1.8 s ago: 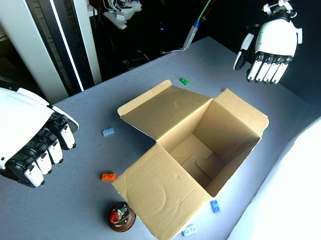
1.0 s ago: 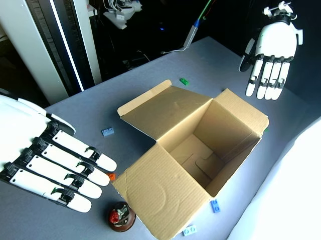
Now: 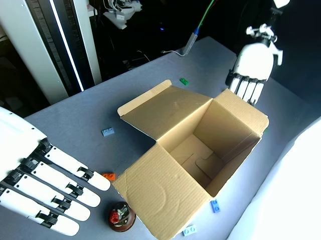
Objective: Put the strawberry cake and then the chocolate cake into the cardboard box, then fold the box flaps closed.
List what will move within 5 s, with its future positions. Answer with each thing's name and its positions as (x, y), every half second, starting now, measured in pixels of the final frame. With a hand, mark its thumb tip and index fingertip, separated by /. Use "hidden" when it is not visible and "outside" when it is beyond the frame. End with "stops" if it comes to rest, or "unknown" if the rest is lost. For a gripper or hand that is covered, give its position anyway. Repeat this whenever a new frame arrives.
white and red strawberry cake: hidden hidden hidden hidden hidden hidden hidden hidden (263, 103) (269, 100) (271, 96)
left hand: (56, 159)/(109, 187) (59, 156)/(111, 186) (61, 154)/(112, 185) (63, 153)/(111, 186) (64, 153)/(112, 186) (64, 153)/(113, 186) (65, 152)/(113, 185) stops
right hand: (228, 84)/(229, 98) (229, 90)/(231, 106) (229, 97)/(231, 113) (229, 103)/(230, 116) (228, 104)/(230, 117) (228, 105)/(229, 119) (231, 103)/(232, 118) (239, 100)/(244, 118) (250, 98)/(260, 116) (261, 97)/(272, 112) (263, 93)/(271, 107)

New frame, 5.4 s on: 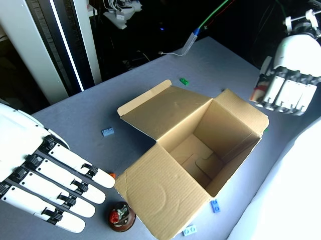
white and red strawberry cake: (262, 94) (253, 95) (245, 97) (236, 99) (222, 114) (189, 151) (201, 155) (199, 170) (197, 161) stops
left hand: (68, 151)/(114, 184) (68, 152)/(114, 185) (68, 152)/(114, 185) (68, 152)/(114, 185) (68, 152)/(114, 185) (68, 152)/(115, 185) (72, 149)/(115, 191) (76, 173)/(103, 235) (87, 192)/(109, 239) (103, 196)/(131, 239) (118, 191)/(152, 239)
right hand: (256, 89)/(259, 104) (247, 91)/(243, 109) (238, 93)/(227, 114) (229, 94)/(211, 119) (213, 107)/(198, 133) (198, 115)/(190, 158) (208, 112)/(220, 167) (223, 102)/(252, 155) (238, 83)/(265, 127) (238, 81)/(261, 117) (233, 80)/(252, 110)

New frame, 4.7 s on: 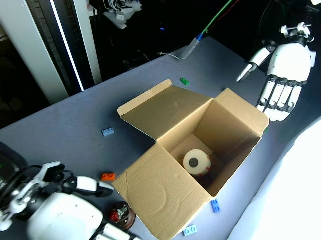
brown chocolate cake: (121, 217) (121, 217) (121, 217) (113, 209) hidden hidden hidden hidden hidden hidden hidden
left hand: (113, 190)/(146, 239) (120, 191)/(156, 239) (119, 191)/(155, 239) (122, 198)/(129, 216) (105, 224)/(113, 231) (110, 229)/(122, 239) (147, 181)/(175, 205) (183, 132)/(209, 150) (202, 116)/(221, 128) (199, 114)/(229, 128) (187, 115)/(237, 138)
right hand: (237, 81)/(258, 113) (231, 80)/(248, 107) (226, 82)/(243, 107) (222, 82)/(238, 107) (221, 83)/(237, 108) (219, 84)/(236, 109) (217, 85)/(233, 109) (216, 86)/(233, 109) (216, 87)/(233, 110) (217, 87)/(235, 110) (219, 87)/(237, 109)

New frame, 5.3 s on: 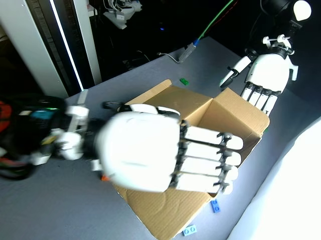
cardboard box with flaps: (193, 154) (194, 153) (194, 152) (194, 152) (192, 154) (191, 155) (191, 155) (191, 155) (191, 155) (192, 151) (193, 146)
left hand: (180, 116)/(243, 144) (141, 144)/(196, 199) (109, 176)/(152, 239) (91, 188)/(130, 239) (92, 187)/(133, 239) (91, 186)/(132, 239) (93, 180)/(124, 232) (105, 178)/(129, 226) (123, 179)/(143, 222) (143, 161)/(174, 207) (163, 142)/(204, 192)
right hand: (221, 87)/(238, 109) (227, 84)/(249, 107) (234, 79)/(257, 105) (238, 74)/(261, 104) (226, 69)/(244, 109) (214, 75)/(228, 117) (205, 86)/(218, 126) (202, 91)/(215, 130) (203, 91)/(216, 130) (217, 88)/(234, 126) (232, 85)/(251, 122)

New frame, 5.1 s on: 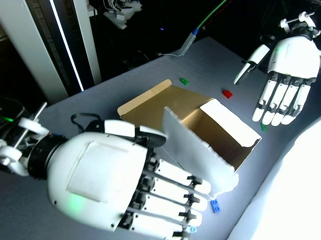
cardboard box with flaps: (194, 145) (194, 145) (195, 146) (194, 145) (194, 145) (193, 142) (200, 134) (210, 150) (209, 151) (206, 152) (206, 152)
left hand: (167, 139)/(210, 189) (172, 128)/(207, 161) (171, 127)/(205, 158) (161, 134)/(198, 174) (138, 149)/(171, 201) (119, 147)/(149, 203) (115, 142)/(145, 194) (115, 140)/(146, 192) (119, 140)/(152, 197) (120, 140)/(152, 201) (120, 140)/(152, 201)
right hand: (235, 84)/(255, 121) (230, 83)/(243, 118) (214, 81)/(224, 110) (202, 79)/(210, 104) (191, 75)/(197, 100) (182, 67)/(185, 93) (178, 59)/(186, 89) (194, 54)/(200, 90) (204, 67)/(219, 109) (199, 87)/(214, 128) (199, 88)/(214, 129)

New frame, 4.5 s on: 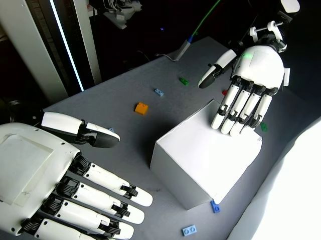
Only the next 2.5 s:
left hand: (120, 140)/(152, 201) (120, 140)/(152, 201) (119, 140)/(151, 200) (118, 142)/(134, 194) (116, 145)/(118, 189) (116, 143)/(105, 176)
right hand: (199, 87)/(214, 128) (199, 88)/(214, 129) (213, 88)/(232, 128) (223, 86)/(240, 118) (234, 83)/(248, 107) (227, 84)/(237, 98)

